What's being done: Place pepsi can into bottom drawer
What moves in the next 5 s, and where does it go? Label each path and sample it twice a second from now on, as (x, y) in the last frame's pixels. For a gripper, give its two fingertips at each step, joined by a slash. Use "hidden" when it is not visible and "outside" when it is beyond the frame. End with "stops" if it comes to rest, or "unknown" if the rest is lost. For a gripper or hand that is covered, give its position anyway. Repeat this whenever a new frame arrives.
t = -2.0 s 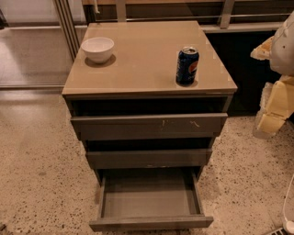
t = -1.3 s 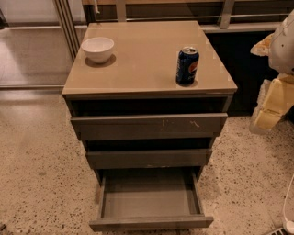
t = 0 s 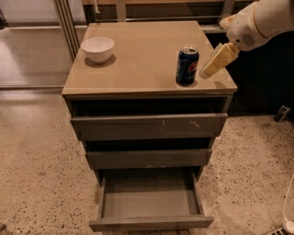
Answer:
blue pepsi can: (187, 66) (187, 66) (187, 66) (187, 66) (187, 66) (187, 65) (188, 65) (186, 66) (186, 70) (188, 76) (191, 85)
robot gripper: (203, 75)/(220, 24) (191, 67)/(211, 24) (184, 68)/(204, 29) (180, 70)/(199, 34) (180, 73)/(198, 39) (179, 68)/(192, 47) (179, 66)/(190, 50) (179, 68)/(188, 51) (180, 73)/(187, 52) (181, 78)/(188, 57) (183, 87)/(191, 67)

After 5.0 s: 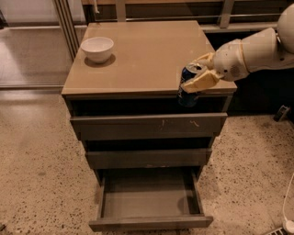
blue pepsi can: (191, 85) (193, 119) (189, 155) (182, 183) (178, 193) (173, 204) (171, 209) (172, 208) (172, 204) (172, 201) (172, 201)
robot gripper: (183, 87)/(191, 67) (186, 123)/(193, 102) (183, 158)/(189, 138) (177, 186)/(181, 166) (173, 199)/(175, 179) (169, 211)/(170, 191) (168, 216)/(167, 196) (168, 216)/(167, 196) (169, 213)/(167, 194) (169, 210)/(167, 191) (169, 209)/(167, 191)

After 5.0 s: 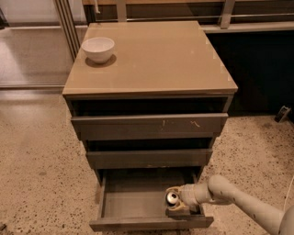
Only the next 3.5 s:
blue pepsi can: (172, 201) (171, 197) (170, 192) (170, 189) stops
robot gripper: (169, 209)/(167, 191) (167, 204)/(166, 188) (166, 199)/(165, 184) (166, 197)/(166, 182) stops

